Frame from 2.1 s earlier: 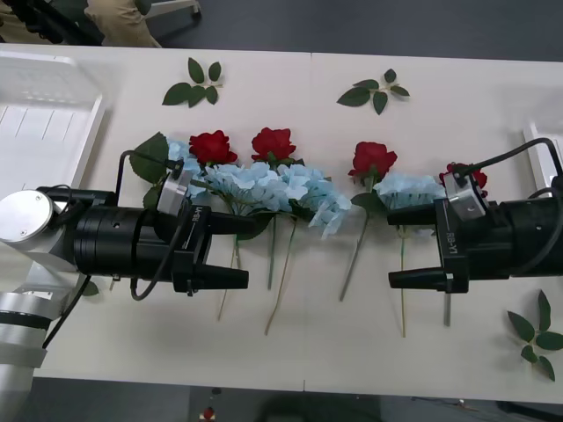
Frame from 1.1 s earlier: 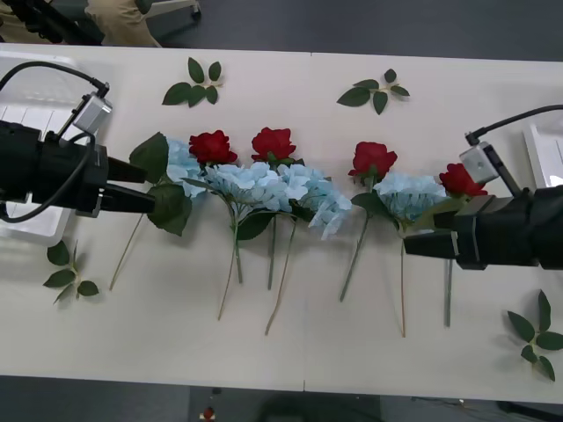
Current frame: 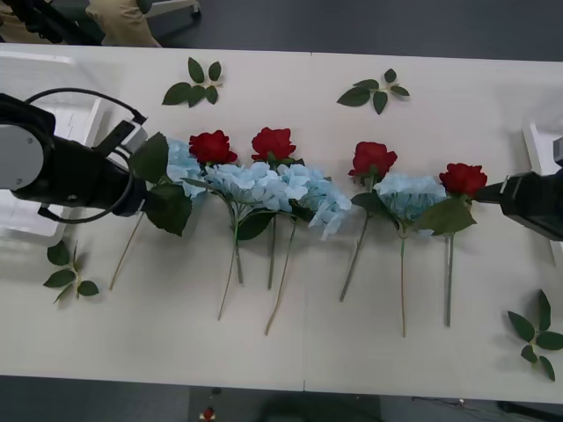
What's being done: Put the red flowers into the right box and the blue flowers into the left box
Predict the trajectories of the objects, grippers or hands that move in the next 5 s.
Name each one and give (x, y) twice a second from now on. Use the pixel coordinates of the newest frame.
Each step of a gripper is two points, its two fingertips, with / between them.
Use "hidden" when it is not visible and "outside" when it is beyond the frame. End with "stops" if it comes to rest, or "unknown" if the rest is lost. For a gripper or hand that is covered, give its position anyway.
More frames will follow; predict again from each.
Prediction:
blue hydrangea: (164, 195) (164, 195) (164, 195) (164, 195) (166, 196) (143, 179) (63, 109) (5, 61) (9, 94) (14, 127) (15, 132)
blue hydrangea: (410, 227) (410, 227) (410, 227) (410, 225) (412, 222) (422, 220) (432, 222) (437, 215) (446, 199) (456, 183) (458, 183)
red rose: (457, 220) (457, 220) (457, 220) (457, 220) (458, 220) (463, 222) (470, 224) (476, 209) (491, 181) (506, 153) (501, 155)
left gripper: (162, 200)/(158, 207) (167, 211)/(159, 218) (172, 218)/(161, 228) (172, 216)/(162, 229) (166, 212)/(159, 221) (133, 188)/(130, 193) (93, 155)/(91, 158) outside outside (18, 127)/(51, 150) (63, 144)/(86, 161)
right gripper: (472, 193)/(475, 197) (461, 202)/(465, 208) (448, 213)/(454, 220) (438, 217)/(446, 227) (436, 212)/(445, 224) (439, 214)/(446, 224) (445, 219)/(449, 225) (456, 211)/(458, 216) (473, 189)/(475, 194) (491, 168)/(492, 172) (490, 167)/(491, 172)

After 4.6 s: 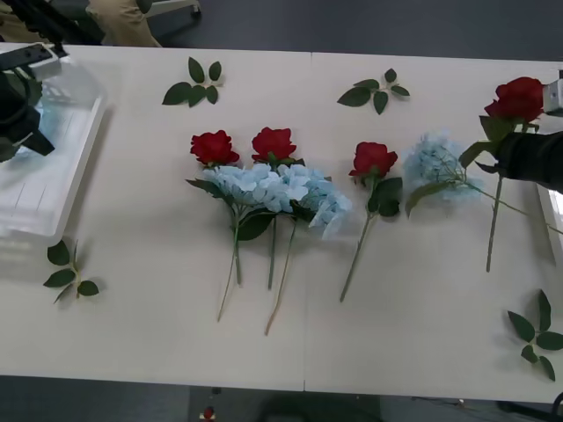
blue hydrangea: (241, 218) (241, 218) (241, 218) (241, 218) (241, 218) (242, 220) (249, 229) stops
blue hydrangea: (457, 179) (458, 184) (459, 189) stops
red rose: (508, 148) (499, 157) (490, 167) (487, 172) (503, 163) (497, 164) stops
left gripper: (18, 127)/(51, 150) (74, 148)/(95, 164) (131, 168)/(139, 177) (178, 181)/(176, 185) (192, 167)/(188, 172) (222, 168)/(214, 181) (237, 178)/(231, 212) (241, 175)/(219, 201) (233, 174)/(210, 197) (233, 176)/(211, 198) (236, 178)/(214, 199)
right gripper: (494, 164)/(495, 168) (488, 168)/(490, 173) (482, 173)/(485, 178) (476, 178)/(479, 183) (472, 181)/(474, 186) (486, 177)/(487, 183) (505, 176)/(506, 181) (493, 181)/(502, 187) (486, 185)/(502, 195) stops

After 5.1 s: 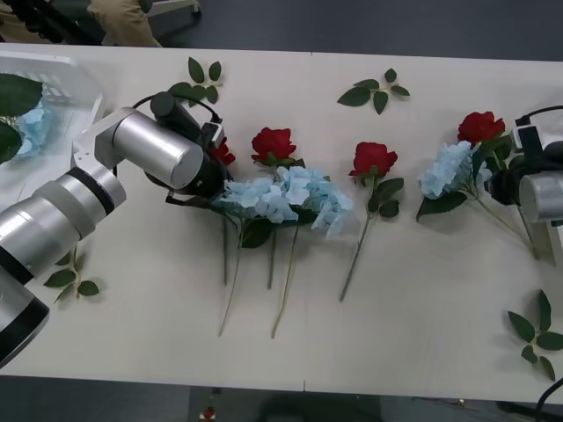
red rose: (218, 191) (213, 182) (206, 166) (193, 115) (230, 64) (281, 77) (350, 80) (359, 76) stops
blue hydrangea: (463, 189) (461, 190) (460, 190) (458, 191) (469, 188) (471, 169) (466, 156) (462, 168) (463, 175) stops
red rose: (497, 164) (496, 165) (493, 166) (486, 169) (500, 168) (504, 144) (495, 128) (492, 149) (493, 158) stops
left gripper: (228, 179)/(216, 192) (221, 173)/(214, 180) (211, 160)/(207, 163) (195, 114)/(192, 118) (241, 49)/(239, 55) (290, 64)/(291, 69) (356, 65)/(358, 71) (366, 59)/(368, 66) stops
right gripper: (486, 184)/(501, 197) (480, 180)/(493, 194) (473, 179)/(483, 192) (465, 186)/(471, 194) (484, 186)/(487, 191) (494, 163)/(496, 167) (496, 147)/(498, 151) (495, 150)/(497, 156) (494, 154)/(501, 157) (526, 142)/(509, 157) (525, 136)/(504, 163)

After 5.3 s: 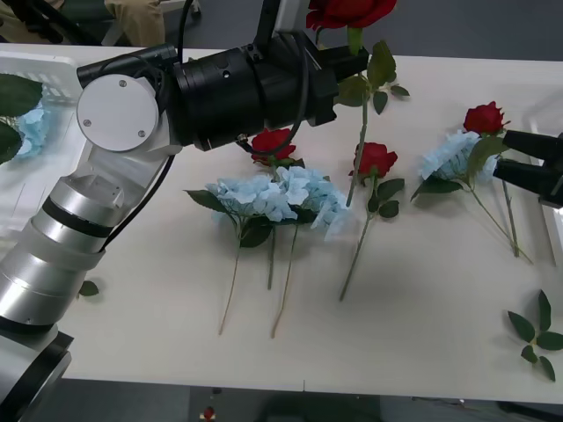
red rose: (360, 72) (360, 72) (360, 72) (360, 72) (360, 72) (360, 72) (360, 72) (362, 71) (364, 69) (408, 82) (468, 92)
left gripper: (367, 55)/(368, 62) (367, 55)/(368, 62) (367, 55)/(368, 62) (367, 55)/(368, 62) (367, 55)/(368, 62) (367, 55)/(368, 62) (367, 55)/(368, 62) (360, 45)/(376, 68) (347, 35)/(387, 80) (341, 40)/(386, 86) (324, 61)/(364, 104)
right gripper: (504, 138)/(494, 168) (461, 137)/(464, 173) (403, 132)/(407, 167) (360, 124)/(356, 159) (336, 138)/(335, 174) (315, 148)/(311, 181) (310, 158)/(308, 169) (310, 159)/(309, 165) (316, 158)/(315, 165) (382, 170)/(381, 175) (462, 179)/(462, 184)

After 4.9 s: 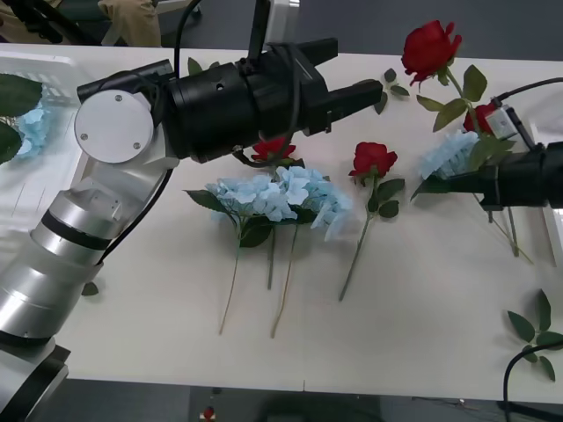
red rose: (452, 95) (530, 82) hidden hidden hidden hidden hidden hidden hidden hidden hidden
blue hydrangea: (245, 228) (245, 228) (245, 228) (245, 228) (247, 228) (253, 228) (213, 195) (142, 139) (72, 84) (33, 82) (14, 116)
left gripper: (337, 47)/(382, 90) (272, 113)/(294, 161) (248, 176)/(263, 215) (234, 239)/(247, 263) (234, 277)/(242, 289) (257, 276)/(257, 283) (218, 244)/(214, 248) (137, 190)/(134, 194) (56, 136)/(53, 140) outside outside
right gripper: (446, 181)/(446, 186) (527, 169)/(528, 174) outside outside outside outside outside outside (523, 184)/(526, 188) (510, 184)/(516, 189) (488, 185)/(499, 191)

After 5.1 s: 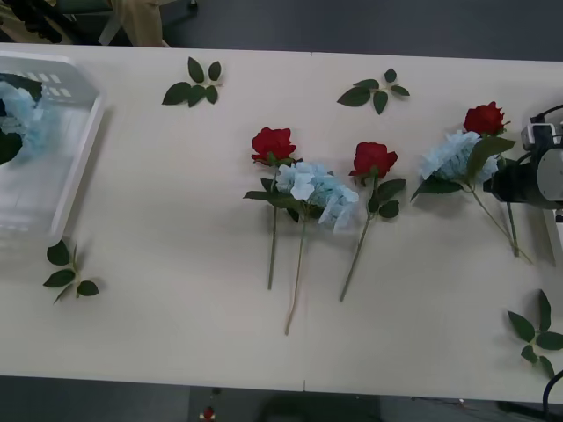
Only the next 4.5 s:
blue hydrangea: (11, 123) (21, 143) (35, 151) stops
blue hydrangea: (464, 176) (462, 177) (451, 181) (452, 180) (452, 180) (452, 179) (453, 178) (455, 174) (457, 171) (459, 175)
red rose: (494, 158) (494, 159) (493, 160) (493, 160) (492, 160) (492, 160) (495, 158) (510, 148) (524, 137) (539, 108)
left gripper: outside (2, 145)/(0, 163) outside outside outside outside (253, 160)/(248, 167) (269, 171)/(260, 185) (286, 181)/(272, 202) (296, 191)/(265, 224)
right gripper: (484, 186)/(495, 192) (479, 186)/(492, 195) (459, 189)/(474, 200) (463, 191)/(477, 201) (469, 190)/(479, 199) (474, 189)/(481, 196) (481, 187)/(485, 192) (494, 177)/(497, 181) (507, 166)/(509, 171) (541, 162)/(543, 168)

